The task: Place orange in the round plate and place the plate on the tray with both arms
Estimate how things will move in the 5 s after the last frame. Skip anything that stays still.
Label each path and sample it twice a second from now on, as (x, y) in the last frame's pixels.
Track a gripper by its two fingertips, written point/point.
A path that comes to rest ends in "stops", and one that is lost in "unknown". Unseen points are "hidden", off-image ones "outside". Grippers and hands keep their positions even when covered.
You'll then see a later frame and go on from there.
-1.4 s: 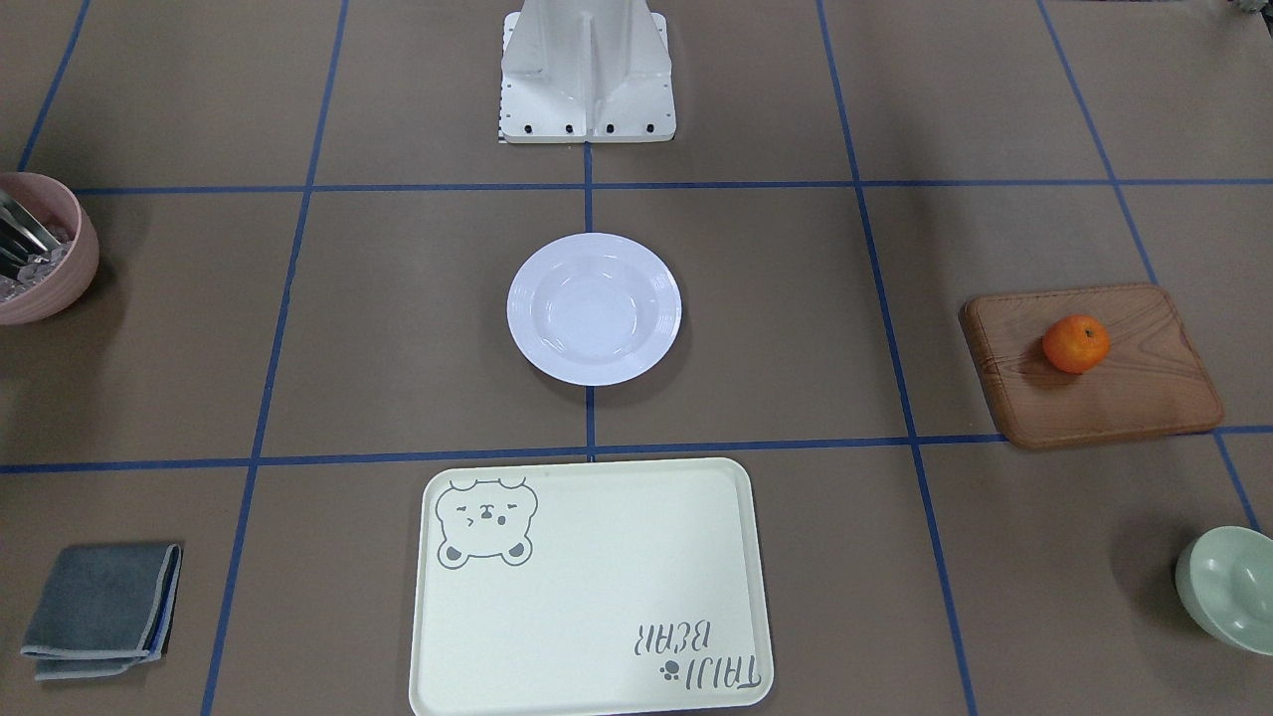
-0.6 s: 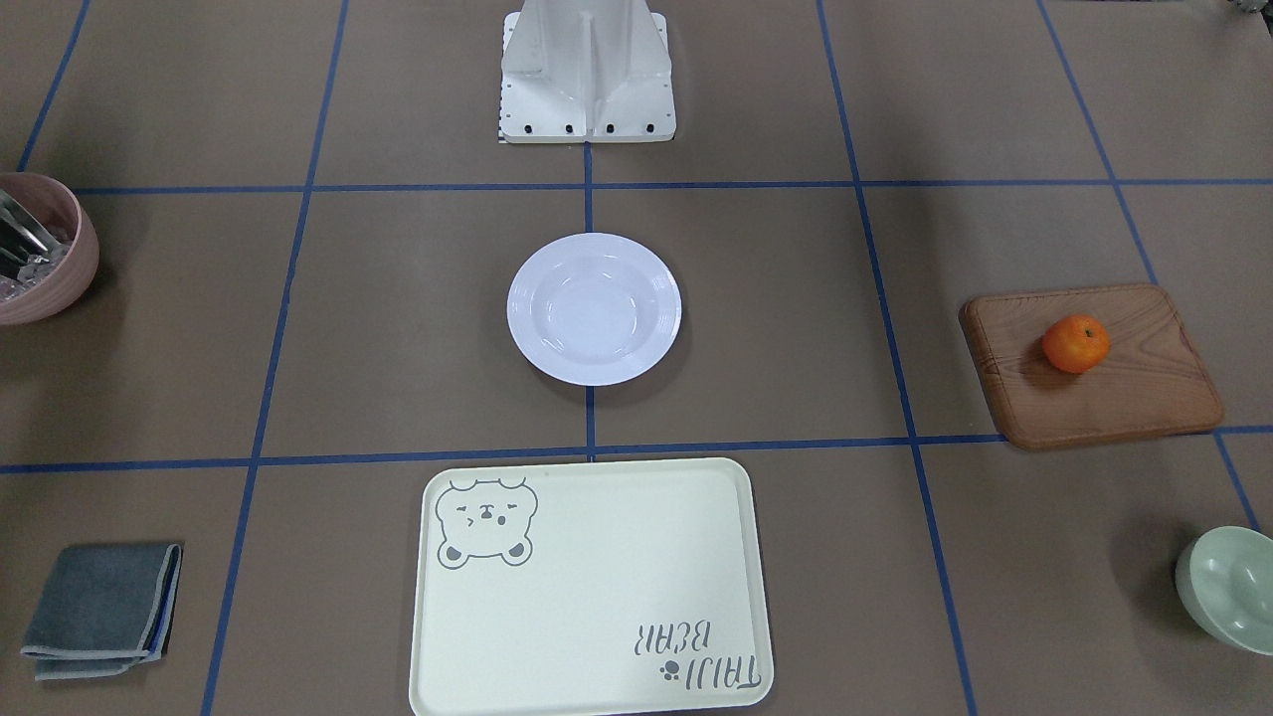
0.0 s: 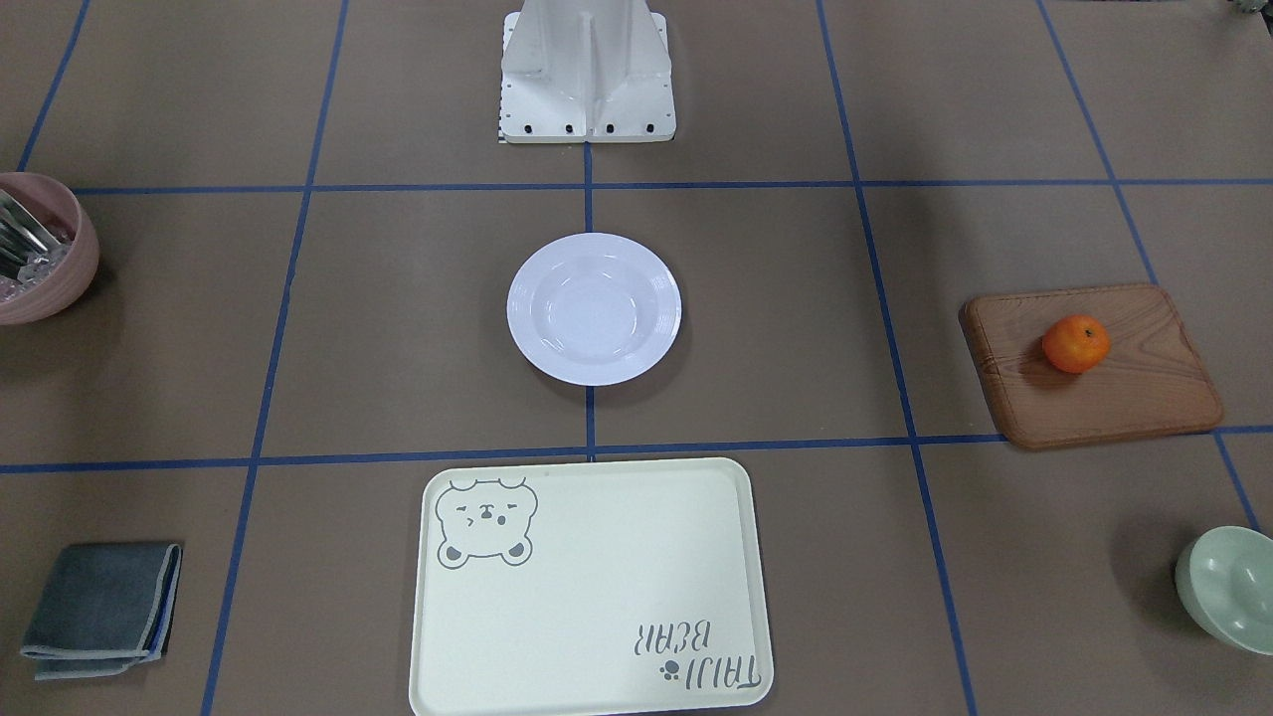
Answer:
orange: (1076, 344) (1076, 344) (1076, 344) (1076, 344) (1076, 344) (1076, 344) (1076, 344) (1051, 332) (968, 316) (765, 302) (667, 306)
robot's left gripper: outside outside outside/(1216, 324) (1226, 349)/(1151, 336) (1157, 356)/(1084, 342) (1118, 352)/(1049, 337) (1110, 352)/(1043, 338) (1089, 349)/(1037, 336) (1019, 335)/(962, 324) (794, 309)/(735, 312) (652, 304)/(599, 312)
robot's right gripper: outside outside (65, 343)/outside (164, 320)/(83, 332) (181, 323)/(98, 335) (181, 326)/(98, 338) (182, 328)/(100, 339) (188, 331)/(105, 342) (198, 330)/(118, 338) (230, 329)/(163, 329) (260, 327)/(197, 328)

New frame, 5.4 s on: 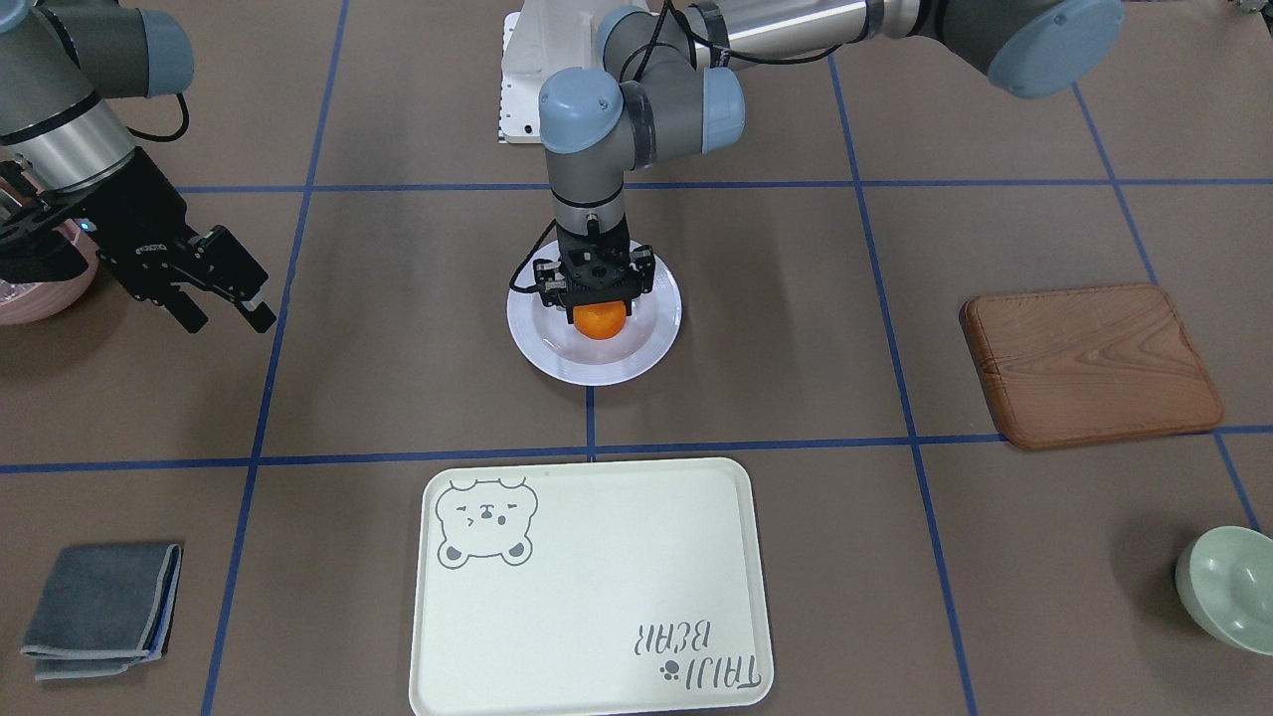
orange: (599, 312) (596, 312) (593, 312) (593, 312) (593, 312) (593, 312) (593, 312) (593, 312) (593, 312) (602, 327) (612, 342)
robot's left gripper: (625, 315)/(573, 322) (625, 304)/(557, 310) (734, 313)/(657, 312) (977, 363)/(890, 351) (1271, 367)/(1173, 346) outside outside outside outside outside outside
robot's right gripper: (265, 325)/(203, 327) (272, 323)/(209, 325) (318, 310)/(264, 312) (401, 284)/(364, 284) (468, 238)/(435, 240) (517, 218)/(488, 220) (548, 230)/(524, 229) (557, 247)/(537, 245) (568, 260)/(551, 258) (560, 268)/(556, 267) (557, 263)/(556, 263)

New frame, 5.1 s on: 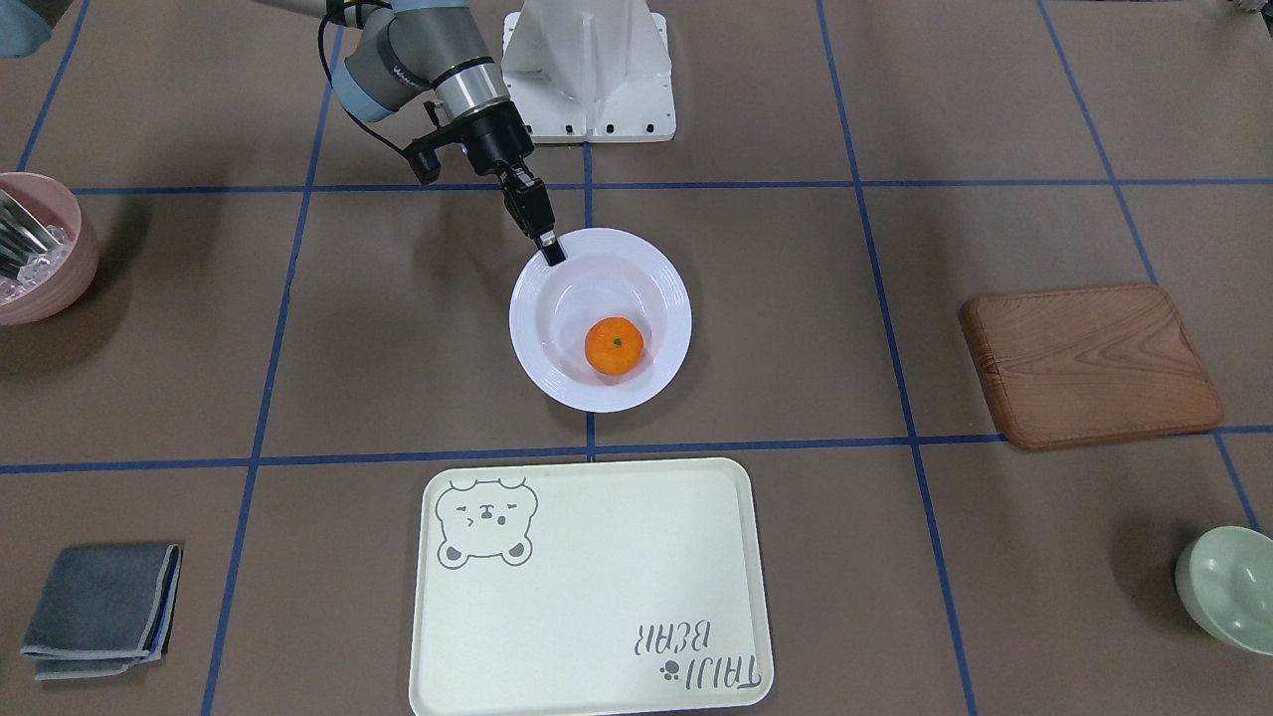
orange: (615, 346) (612, 445) (609, 544) (606, 628) (600, 628) stops
white round plate: (601, 320) (602, 417) (603, 514) (604, 597) (601, 601) stops
robot's right gripper: (557, 263)/(557, 263) (562, 276)/(562, 277) (569, 412)/(569, 411) (577, 517)/(577, 516) (578, 522)/(575, 514) (597, 444)/(554, 428) (504, 420)/(429, 409) (267, 413)/(166, 423) outside outside outside

